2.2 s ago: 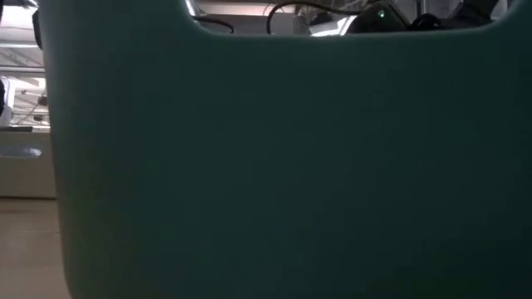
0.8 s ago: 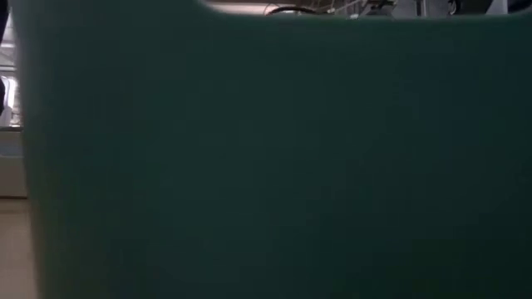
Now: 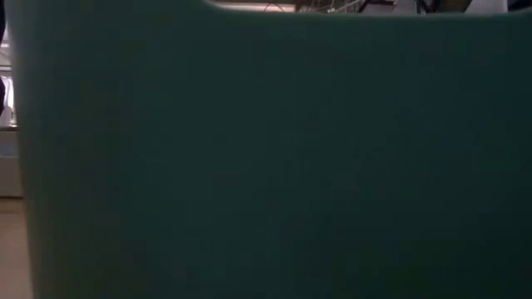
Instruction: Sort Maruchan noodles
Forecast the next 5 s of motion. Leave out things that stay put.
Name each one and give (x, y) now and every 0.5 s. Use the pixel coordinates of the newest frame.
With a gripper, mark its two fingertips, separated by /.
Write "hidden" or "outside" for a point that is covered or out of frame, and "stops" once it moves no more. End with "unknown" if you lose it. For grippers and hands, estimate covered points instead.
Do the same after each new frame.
yellow Maruchan ramen packet: hidden hidden hidden hidden hidden hidden hidden hidden (298, 46) (293, 44) (288, 22)
right gripper: outside outside outside outside outside outside outside outside (295, 60)/(316, 60) (291, 57)/(312, 57) (285, 35)/(307, 35)

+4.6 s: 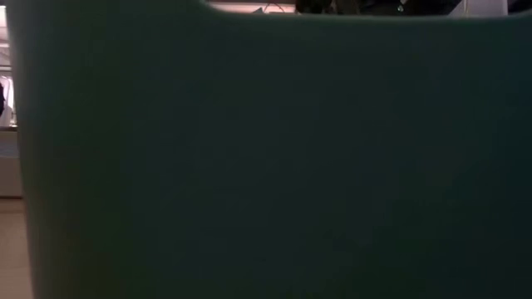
green plastic bin: (324, 125) (324, 125) (324, 125) (328, 126) (336, 129) (348, 132) (359, 135) stops
yellow Maruchan ramen packet: (293, 44) (287, 18) (311, 0) (311, 28) hidden hidden hidden hidden hidden hidden hidden
left gripper: outside outside outside outside outside outside (121, 112)/(158, 96) (121, 112)/(158, 96) (123, 106)/(160, 91) (129, 105)/(164, 90) (135, 107)/(170, 93)
right gripper: (291, 56)/(312, 56) (284, 32)/(306, 32) (303, 0)/(328, 0) (309, 39)/(334, 43) (307, 62)/(333, 67) (299, 74)/(326, 79) (291, 87)/(320, 91) (332, 71)/(366, 71) (366, 91)/(407, 91) (352, 119)/(393, 119) (337, 140)/(379, 140)

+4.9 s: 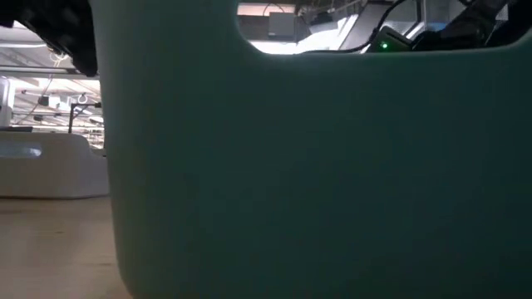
left gripper: (133, 104)/(168, 90) (141, 120)/(176, 108) (151, 129)/(187, 118) outside outside outside outside outside outside outside (162, 92)/(195, 80)
right gripper: (341, 141)/(382, 141) (324, 137)/(366, 137) (341, 125)/(382, 125) outside outside outside outside outside outside outside (285, 55)/(301, 61)

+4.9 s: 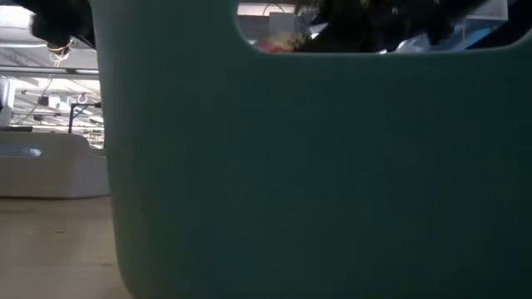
green plastic bin: (359, 135) (359, 135) (359, 135) (364, 137) (370, 141) stops
yellow Maruchan ramen packet: (289, 60) (299, 4) (324, 15) (336, 50) (348, 95) (354, 102) (359, 101) stops
left gripper: (162, 96)/(195, 83) (160, 72)/(193, 58) (160, 68)/(193, 54) (165, 79)/(198, 64) (175, 96)/(209, 82) (181, 104)/(214, 90) stops
right gripper: (284, 63)/(299, 70) (291, 4)/(313, 4) (316, 11)/(339, 18) (323, 63)/(344, 71) (337, 97)/(358, 105) (363, 104)/(390, 111) (404, 100)/(441, 108) (413, 100)/(450, 109) outside outside outside

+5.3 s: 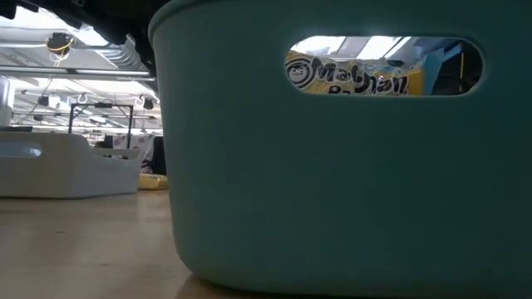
green plastic bin: (367, 143) (367, 143) (367, 143) (367, 143) (367, 143) (369, 142) (370, 142) (370, 142) (370, 142) (389, 138) (411, 134)
yellow Maruchan ramen packet: (359, 101) (359, 101) (359, 101) (359, 101) (359, 101) (360, 101) (360, 100) (360, 100) (360, 100) (378, 96) hidden
left gripper: (183, 104)/(216, 90) (184, 104)/(217, 90) (185, 104)/(218, 90) (190, 107)/(222, 93) (198, 111)/(230, 99) outside outside outside outside outside outside

